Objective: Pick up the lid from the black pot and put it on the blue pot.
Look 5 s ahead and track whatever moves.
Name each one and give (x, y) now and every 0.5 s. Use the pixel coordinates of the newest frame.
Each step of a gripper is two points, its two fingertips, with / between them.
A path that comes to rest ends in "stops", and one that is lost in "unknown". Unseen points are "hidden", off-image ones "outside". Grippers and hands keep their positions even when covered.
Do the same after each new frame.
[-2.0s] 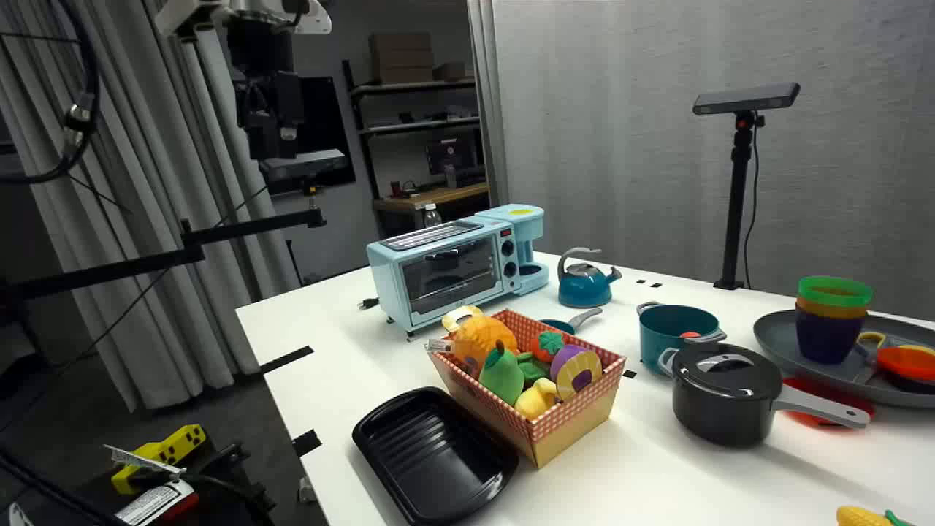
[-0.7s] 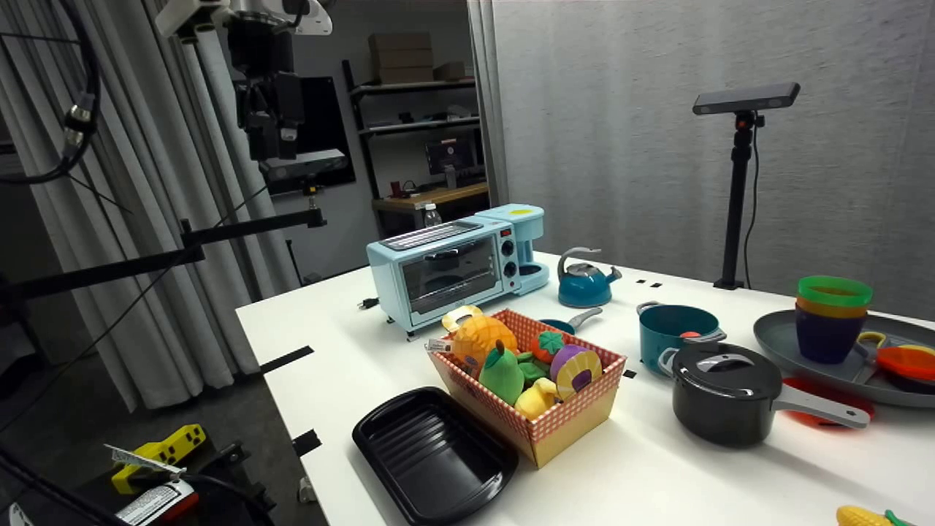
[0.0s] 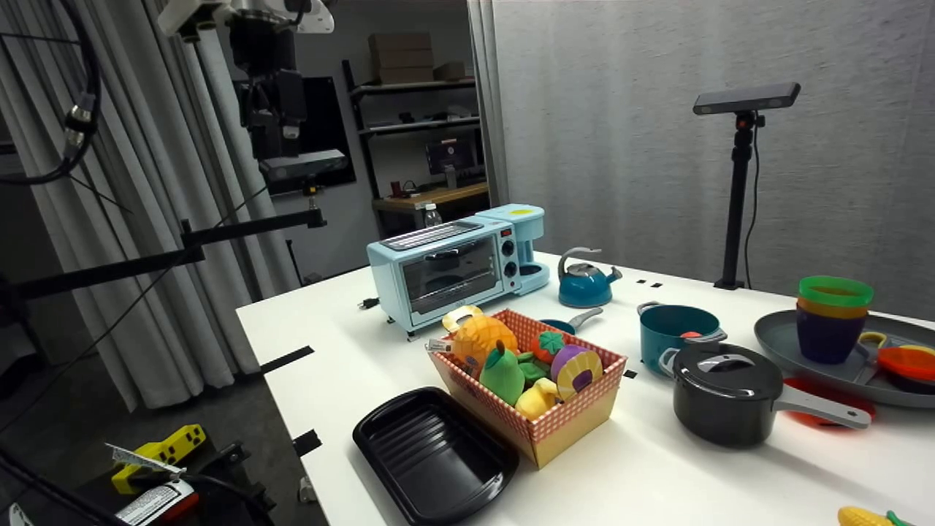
gripper: (291, 154)/(265, 156) (336, 30)/(310, 49) (345, 27)/(319, 46) (355, 40)/(328, 59) (412, 86)/(383, 108) (490, 96)/(458, 128) (496, 98)/(464, 130) (545, 134)/(509, 162) (627, 179)/(586, 202) (637, 180)/(595, 203) (647, 226)/(607, 236)

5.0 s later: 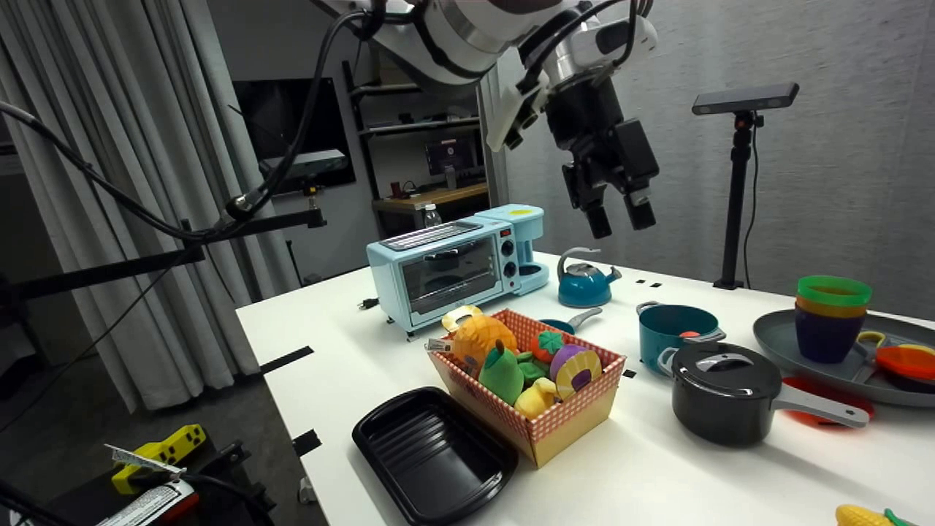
glass pot lid: (726, 370) (726, 370) (726, 370) (726, 370) (726, 370) (726, 370) (726, 370) (730, 365) (729, 359) (713, 319) (695, 285)
gripper: (647, 226)/(607, 236) (691, 268)/(649, 269) (724, 281)/(679, 280) (721, 309)/(675, 302) (739, 350)/(687, 331) (732, 366)/(680, 341) (743, 370)/(690, 345) (738, 361)/(709, 348) (736, 353)/(728, 350) (734, 309)/(726, 306) (700, 278)/(693, 276)

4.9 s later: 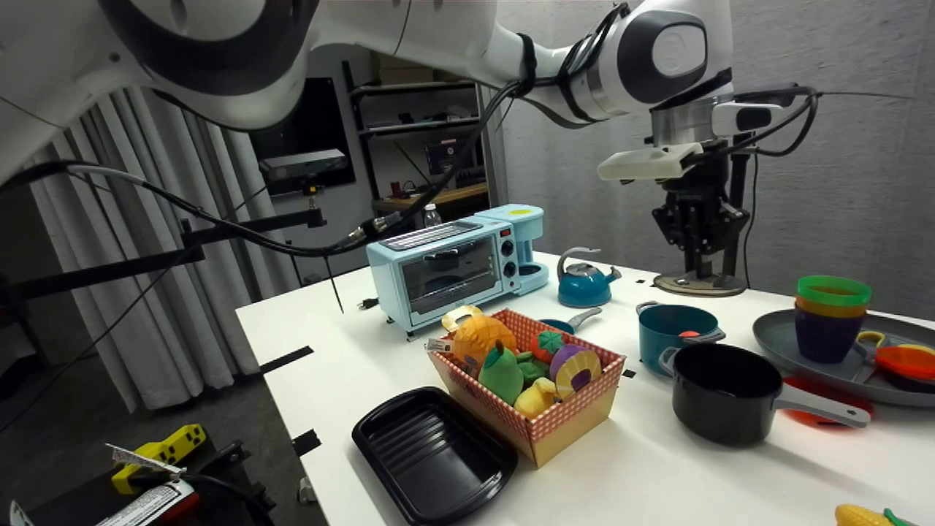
glass pot lid: (700, 283) (668, 297) (674, 317) stops
gripper: (706, 279)/(699, 277) (673, 293)/(666, 291) (678, 316)/(671, 314) (685, 309)/(678, 307) (681, 311)/(675, 309) (689, 308)/(677, 305) (703, 308)/(665, 298) (710, 301)/(663, 288) (706, 278)/(658, 268) (698, 258)/(648, 250) (701, 224)/(638, 222)

